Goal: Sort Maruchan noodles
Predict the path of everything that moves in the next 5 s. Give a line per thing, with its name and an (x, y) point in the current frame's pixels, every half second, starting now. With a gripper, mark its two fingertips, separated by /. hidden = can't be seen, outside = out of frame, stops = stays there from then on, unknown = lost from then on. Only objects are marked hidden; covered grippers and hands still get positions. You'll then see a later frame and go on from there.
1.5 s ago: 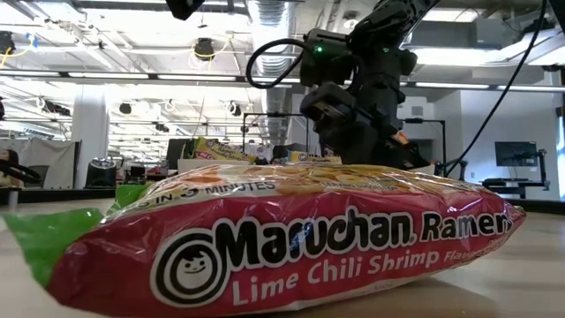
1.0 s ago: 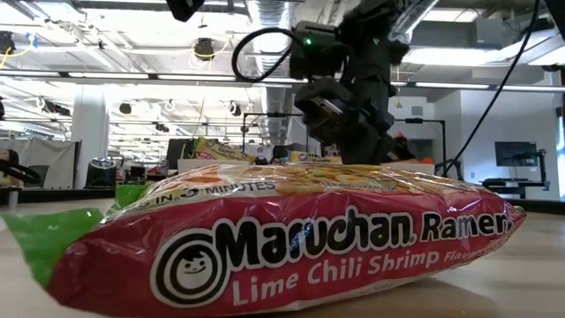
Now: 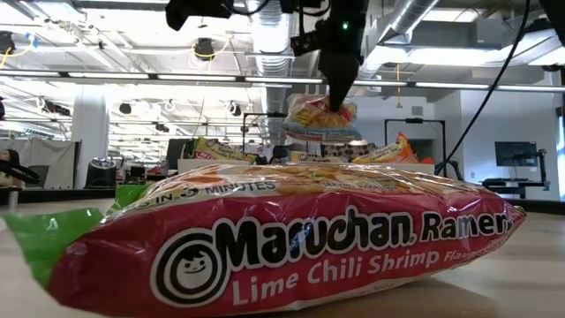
blue-edged ramen packet: (321, 120) (320, 131) (319, 142) (318, 149) (319, 151) (319, 153) (318, 158) (318, 160) (318, 163) (314, 165) (313, 168)
robot's left gripper: (230, 14)/(232, 5) (229, 26)/(232, 18) (228, 29)/(232, 21) (228, 29)/(232, 21) (228, 29)/(232, 21) (228, 29)/(232, 21) (227, 31)/(230, 24) (226, 32)/(230, 25) (226, 32)/(230, 25) (224, 35)/(228, 28) (223, 36)/(227, 29)
robot's right gripper: (336, 111)/(336, 111) (327, 121)/(327, 121) (326, 131)/(326, 131) (326, 139)/(326, 138) (335, 137)/(335, 133) (314, 126)/(316, 129) (314, 153)/(317, 155) (311, 153)/(314, 155) (317, 158)/(321, 160) (312, 173)/(317, 175) (313, 134)/(317, 138)

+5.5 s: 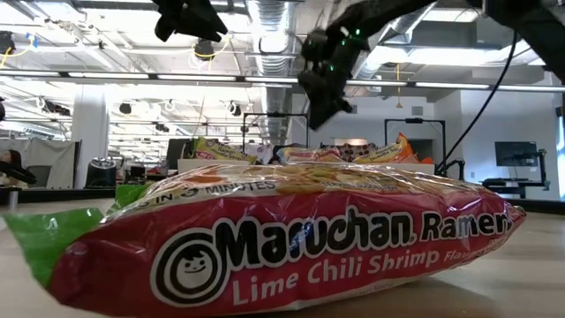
robot's left gripper: (221, 39)/(226, 33) (219, 40)/(224, 35) (219, 40)/(224, 35) (219, 40)/(224, 35) (223, 36)/(227, 28) (219, 26)/(221, 15) (213, 24)/(214, 12) outside outside outside outside
robot's right gripper: (305, 125)/(310, 128) (308, 148)/(312, 149) (310, 157)/(315, 159) (315, 141)/(320, 143) (331, 100)/(335, 104) (357, 49)/(361, 59) (394, 17)/(399, 34) outside outside outside/(292, 14) outside/(258, 38)

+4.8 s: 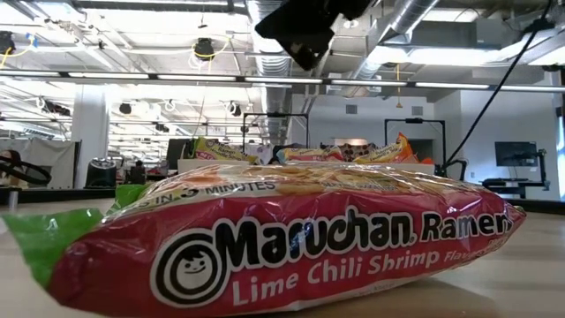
pink and green lime chili shrimp ramen packet: (269, 238) (269, 238) (269, 238) (273, 235) (263, 228) (286, 191) (287, 161) (241, 152) (211, 111) (209, 94) (222, 97)
robot's left gripper: outside outside outside outside outside outside outside outside outside outside (189, 45)/(194, 38)
robot's right gripper: outside/(267, 26) (289, 77)/(264, 120) (304, 140)/(280, 173) (321, 155)/(295, 185) (343, 207)/(317, 228) (347, 247)/(339, 253) (326, 204)/(325, 204) (261, 115)/(261, 115) (219, 72)/(219, 72) (227, 68)/(227, 69) (241, 75)/(241, 75)

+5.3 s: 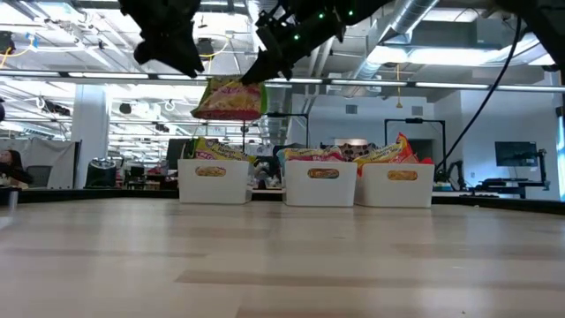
pink and green lime chili shrimp ramen packet: (230, 99) (227, 113) (223, 128) (221, 140) (222, 140) (223, 144) (224, 147) (224, 147) (223, 147) (222, 148) (219, 151)
robot's left gripper: (196, 74)/(201, 70) (204, 107)/(210, 103) (209, 129)/(215, 126) (199, 136)/(206, 134) (200, 144)/(207, 141) (190, 147)/(197, 145) (188, 149)/(195, 146) (188, 128)/(195, 124) (195, 70)/(199, 62) (191, 54)/(196, 44) (193, 61)/(197, 52)
robot's right gripper: (240, 77)/(240, 77) (236, 90)/(237, 90) (233, 103)/(233, 104) (227, 113)/(227, 113) (228, 113)/(228, 113) (227, 112)/(229, 113) (229, 112)/(235, 117) (255, 107)/(261, 114) (236, 125)/(243, 131) (224, 142)/(232, 148) (225, 145)/(233, 150)

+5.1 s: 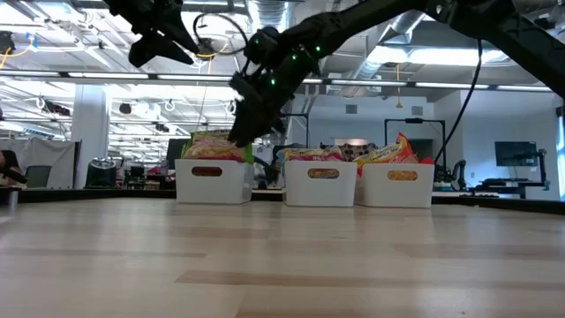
pink and green lime chili shrimp ramen packet: (218, 152) (218, 152) (218, 152) (218, 152) (218, 153) (217, 154) (210, 155) (210, 153) (211, 159) stops
robot's left gripper: (192, 61)/(197, 53) (193, 61)/(197, 52) (193, 61)/(197, 52) (196, 57)/(200, 49) (195, 58)/(200, 49) (195, 59)/(199, 50) (194, 60)/(199, 51) (194, 60)/(199, 52) (194, 60)/(199, 51) (194, 60)/(199, 51) (190, 30)/(192, 19)
robot's right gripper: (227, 140)/(235, 146) (210, 118)/(219, 127) (216, 123)/(223, 130) (211, 118)/(212, 119) (212, 146)/(212, 146) (220, 149)/(221, 149) (216, 163)/(217, 164) (221, 116)/(222, 117) (218, 138)/(219, 139) (223, 144)/(225, 145) (237, 78)/(239, 80)

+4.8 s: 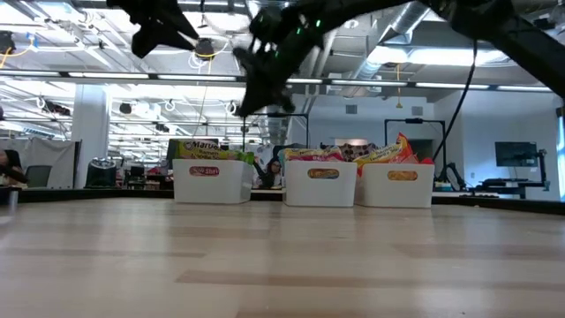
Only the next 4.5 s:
robot's left gripper: (194, 49)/(197, 40) (179, 14)/(177, 0) (145, 23)/(137, 8) (142, 71)/(135, 59) (145, 85)/(139, 73) stops
robot's right gripper: (235, 116)/(237, 118) (242, 20)/(243, 23) outside outside outside outside outside/(462, 1) (476, 34)/(472, 38) (474, 76)/(471, 79) (476, 81)/(473, 84)

